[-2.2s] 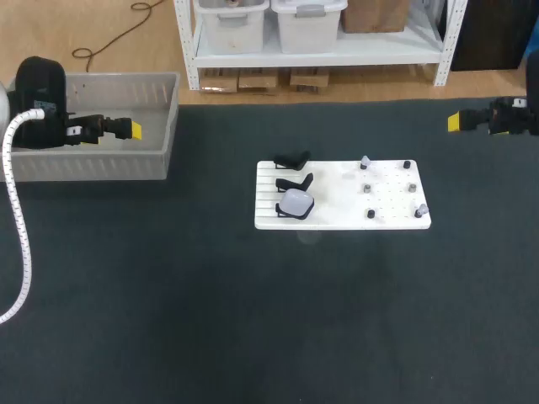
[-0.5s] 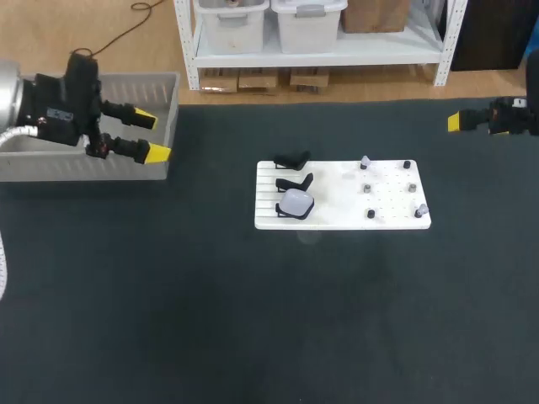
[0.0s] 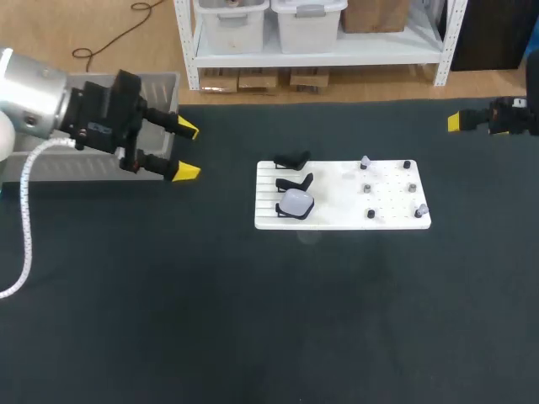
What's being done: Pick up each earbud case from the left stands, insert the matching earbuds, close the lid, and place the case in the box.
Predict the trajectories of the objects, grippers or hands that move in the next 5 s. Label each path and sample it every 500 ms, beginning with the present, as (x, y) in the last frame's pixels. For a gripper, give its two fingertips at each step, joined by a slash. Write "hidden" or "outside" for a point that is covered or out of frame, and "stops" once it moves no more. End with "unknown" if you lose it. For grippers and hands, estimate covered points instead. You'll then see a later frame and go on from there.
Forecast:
lavender earbud case: (296, 202) (296, 202) (296, 202) (296, 202) (296, 202) (296, 202) (296, 202) (296, 202) (297, 201) (297, 200) (292, 173)
robot's left gripper: (195, 134)/(196, 171) (226, 156)/(222, 192) (258, 169)/(256, 206) (276, 179)/(276, 215) (282, 184)/(282, 211) (286, 193)/(286, 219) (293, 193)/(292, 219) (292, 194)/(292, 214) (293, 196)/(293, 213) (294, 199)/(294, 209) (290, 170)/(290, 180)

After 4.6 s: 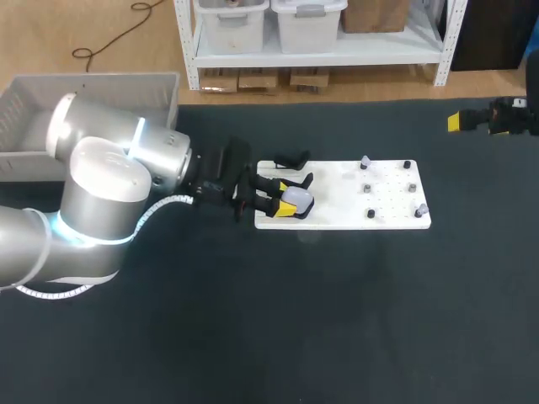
lavender earbud case: (296, 199) (291, 167) (288, 163) (290, 166) (294, 170) (298, 172) stops
robot's left gripper: (294, 198)/(294, 208) (290, 166)/(290, 176) (288, 161)/(288, 171) (288, 161)/(288, 172) (295, 168)/(295, 179) (299, 171)/(299, 182) stops
robot's right gripper: (451, 126)/(489, 129) (451, 126)/(489, 129) (451, 126)/(489, 129) (451, 126)/(489, 129) (419, 144)/(456, 136) (370, 175)/(405, 161) (334, 198)/(370, 183) (311, 195)/(350, 185) (301, 189)/(341, 181) (301, 184)/(342, 178) (304, 179)/(345, 175)

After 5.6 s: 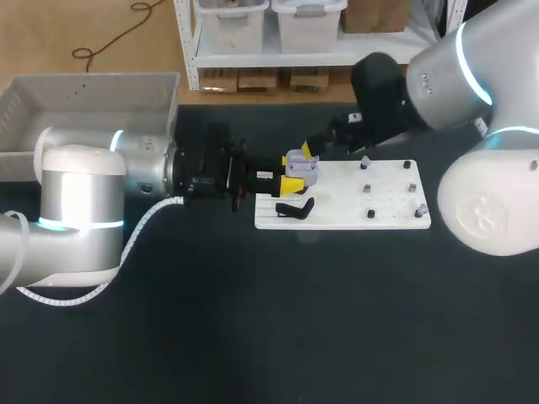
lavender earbud: (423, 210) (423, 210) (423, 210) (423, 210) (423, 210) (423, 210) (423, 210) (423, 210) (423, 209) (420, 202) (414, 191)
robot's right gripper: (307, 156)/(348, 150) (350, 178)/(391, 154) (399, 206)/(447, 182) (408, 225)/(454, 201) (412, 221)/(455, 198) (413, 216)/(445, 199) (417, 214)/(436, 204) (418, 217)/(434, 208) (419, 217)/(431, 210) (420, 215)/(428, 210) (409, 199)/(418, 194)

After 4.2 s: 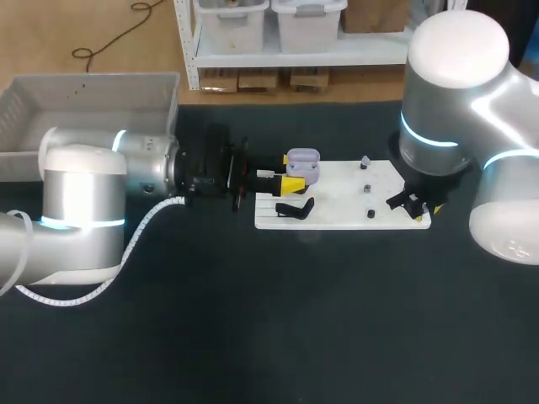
lavender earbud case: (303, 167) (303, 167) (303, 169) (303, 174) (303, 178) (303, 179) (304, 181) stops
lavender earbud: (424, 209) (417, 198) (402, 187) (373, 178) (350, 170) (350, 172) (344, 171) (331, 170) (322, 169) (316, 167) (314, 169)
robot's left gripper: (304, 169)/(303, 180) (304, 169)/(303, 180) (304, 169)/(303, 180) (307, 179)/(307, 190) (305, 180)/(304, 191) (305, 181)/(304, 192) (305, 183)/(304, 194) stops
robot's right gripper: (420, 217)/(431, 211) (417, 210)/(425, 205) (397, 195)/(407, 192) (360, 186)/(371, 183) (347, 177)/(358, 175) (348, 178)/(359, 177) (340, 176)/(352, 176) (326, 176)/(337, 178) (323, 175)/(334, 176) (318, 170)/(327, 173) (315, 169)/(324, 172)

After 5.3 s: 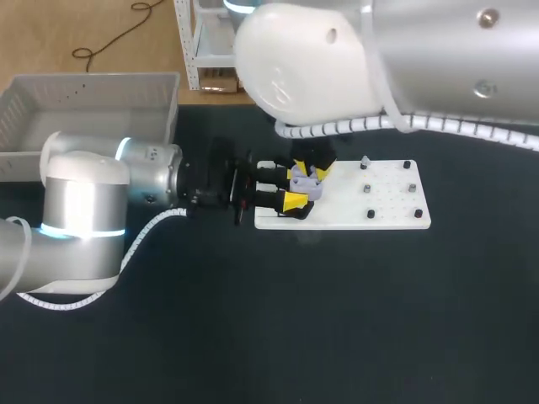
robot's right gripper: (315, 176)/(324, 179) (305, 176)/(313, 179) (307, 178)/(315, 182) (311, 179)/(319, 183) (308, 180)/(322, 186) (292, 154)/(324, 167) (334, 118)/(380, 132) (367, 115)/(406, 126) (366, 134)/(401, 139) (357, 154)/(386, 158) (360, 158)/(382, 163)

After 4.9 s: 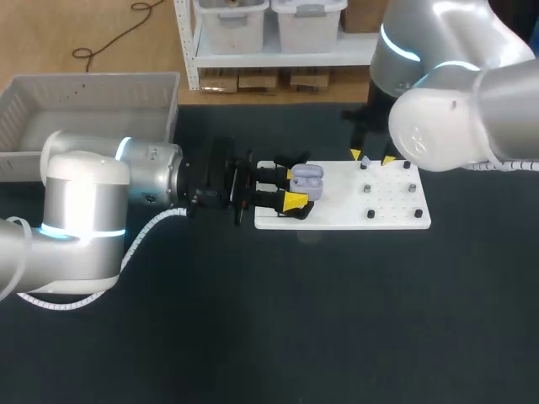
lavender earbud: (365, 162) (365, 162) (365, 162) (365, 162) (365, 162) (369, 152) (362, 142) (335, 146) (303, 154) stops
robot's right gripper: (360, 158)/(382, 163) (361, 162)/(382, 167) (360, 161)/(377, 167) (361, 161)/(374, 166) (363, 163)/(371, 166) (365, 153)/(373, 156) (363, 140)/(372, 144) (325, 149)/(336, 151) (299, 155)/(310, 157) (302, 155)/(313, 155) (296, 159)/(306, 156)

